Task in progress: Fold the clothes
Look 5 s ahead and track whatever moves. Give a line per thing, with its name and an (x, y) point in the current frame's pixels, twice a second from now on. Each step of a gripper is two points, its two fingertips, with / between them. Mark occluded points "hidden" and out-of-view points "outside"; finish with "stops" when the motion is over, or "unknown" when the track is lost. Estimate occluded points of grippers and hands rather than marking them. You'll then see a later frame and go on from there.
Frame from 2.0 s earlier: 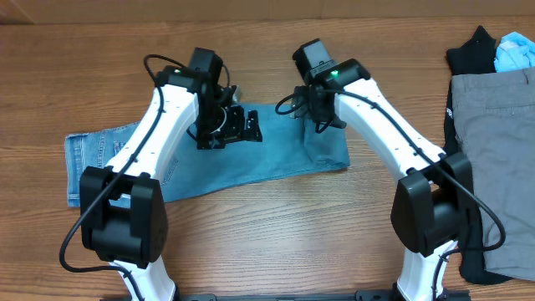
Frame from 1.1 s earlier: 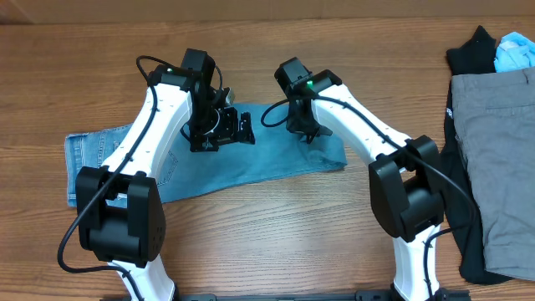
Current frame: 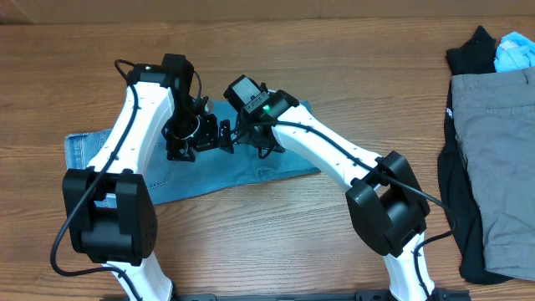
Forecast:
blue denim jeans: (195, 152) (195, 152) (195, 152) (195, 152) (195, 152) (195, 152) (195, 152) (195, 152) (195, 152) (195, 152) (206, 151)
robot's left gripper: (196, 160)/(233, 151) (211, 155)/(238, 150) (270, 149)/(270, 149) (266, 175)/(267, 175) (254, 154)/(256, 154) (259, 124)/(259, 124) (244, 128)/(245, 127) (217, 125)/(219, 124) (177, 141)/(217, 131) (160, 147)/(202, 139) (160, 147)/(202, 138)
robot's right gripper: (242, 137)/(271, 142) (284, 122)/(306, 128) (312, 135)/(312, 135) (303, 161)/(303, 161) (316, 140)/(317, 141) (295, 104)/(300, 106) (300, 120)/(302, 121) (335, 107)/(351, 115) (319, 115)/(353, 123) (302, 136)/(331, 143) (294, 153)/(305, 155)

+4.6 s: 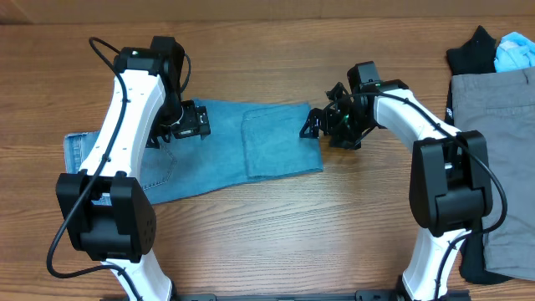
blue denim jeans: (195, 152) (208, 151) (222, 150) (231, 149) (235, 148) stops
robot's left gripper: (160, 147)/(202, 138) (160, 147)/(202, 138) (160, 147)/(202, 138) (160, 146)/(202, 137) (160, 146)/(202, 137) (160, 146)/(202, 137) (167, 141)/(206, 132) (276, 112)/(276, 112) (278, 136)/(278, 136) (232, 129)/(232, 129) (272, 136)/(272, 136)
robot's right gripper: (300, 137)/(329, 144) (298, 154)/(303, 155) (314, 151)/(314, 151) (372, 139)/(373, 139) (332, 128)/(332, 128) (272, 141)/(290, 143) (289, 103)/(319, 110) (334, 99)/(334, 99) (310, 129)/(311, 129) (315, 129)/(315, 129) (316, 137)/(317, 137)

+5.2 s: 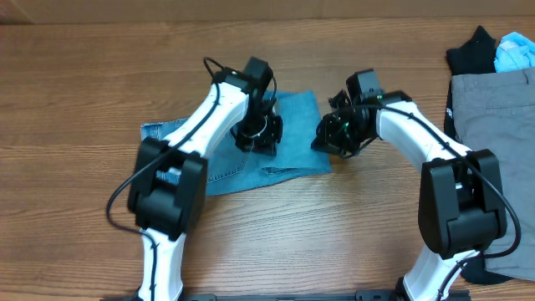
blue denim jeans: (238, 147) (239, 148) (239, 149) (236, 150) (231, 151) (224, 151) stops
robot's left gripper: (274, 154)/(274, 154) (258, 175)/(259, 175) (254, 98)/(254, 98) (261, 121)/(261, 121) (238, 124)/(238, 124) (234, 123)/(235, 123) (234, 124)/(234, 124) (210, 122)/(213, 122) (125, 145)/(169, 127) (101, 185)/(131, 159) (119, 195)/(146, 173)
robot's right gripper: (312, 148)/(315, 149) (326, 157)/(326, 157) (337, 79)/(338, 80) (316, 103)/(317, 103) (328, 114)/(328, 114) (281, 84)/(282, 84) (278, 112)/(278, 112) (321, 98)/(324, 99) (337, 83)/(374, 97) (344, 93)/(383, 105) (343, 89)/(383, 101)

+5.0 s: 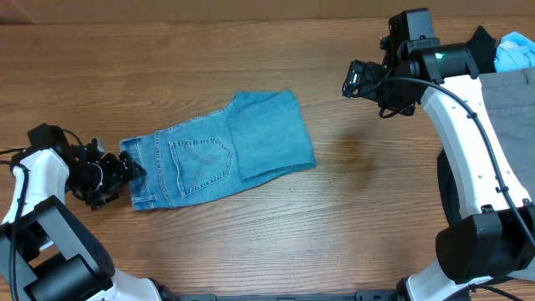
blue denim jeans: (224, 151) (224, 151) (224, 151) (223, 150) (239, 144) (265, 136) (274, 135) (278, 135) stops
robot's left gripper: (119, 195)/(146, 173) (129, 185)/(156, 167) (132, 188)/(158, 171) (148, 178)/(149, 177) (163, 130)/(164, 129) (257, 116)/(258, 116) (280, 117)/(283, 117) (289, 122)/(294, 123) (279, 119)/(309, 122) (237, 116)/(238, 116) (256, 158)/(256, 158)
robot's right gripper: (343, 89)/(383, 101) (343, 89)/(383, 101) (343, 89)/(383, 100) (342, 89)/(381, 100) (295, 120)/(330, 125) (289, 147)/(322, 153) (289, 147)/(321, 153) (313, 136)/(346, 148) (345, 99)/(379, 115) (327, 104)/(327, 104) (302, 148)/(302, 148)

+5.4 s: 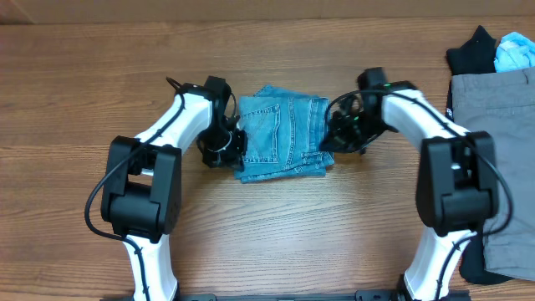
blue denim jeans: (283, 135) (283, 133) (283, 133) (265, 131) (253, 130) (253, 130) (267, 120) (267, 120) (273, 125) stops
robot's left gripper: (242, 168)/(242, 168) (253, 93)/(253, 93) (258, 116)/(258, 116) (232, 118)/(232, 118) (214, 97)/(214, 97) (219, 101)/(220, 101) (216, 104)/(218, 104) (215, 110)/(219, 108) stops
robot's right gripper: (323, 147)/(323, 147) (328, 87)/(330, 88) (317, 109)/(317, 109) (355, 119)/(355, 119) (313, 70)/(313, 70) (268, 111)/(268, 111) (295, 100)/(295, 101) (291, 126)/(292, 126) (303, 140)/(304, 140) (301, 79)/(305, 81) (310, 100)/(310, 100)

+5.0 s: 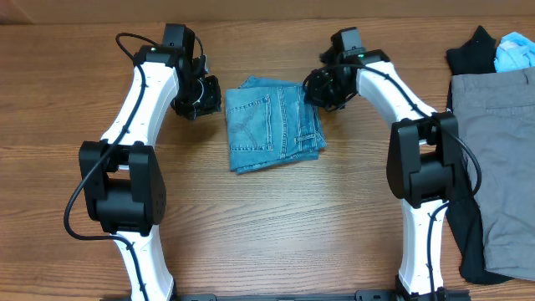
blue denim jeans: (273, 125) (273, 125) (273, 125) (280, 120) (157, 82) (64, 105) (73, 80) (82, 56) stops
robot's left gripper: (213, 111)/(220, 109) (202, 123)/(236, 113) (228, 133)/(256, 128) (245, 124)/(246, 124) (128, 113)/(128, 112) (62, 138)/(62, 135) (80, 99)/(81, 97) (84, 86)/(86, 82) (85, 88)/(92, 70) (83, 87)/(98, 62) (90, 98)/(107, 70)
robot's right gripper: (310, 100)/(310, 100) (337, 62)/(370, 80) (338, 58)/(374, 77) (341, 60)/(377, 78) stops

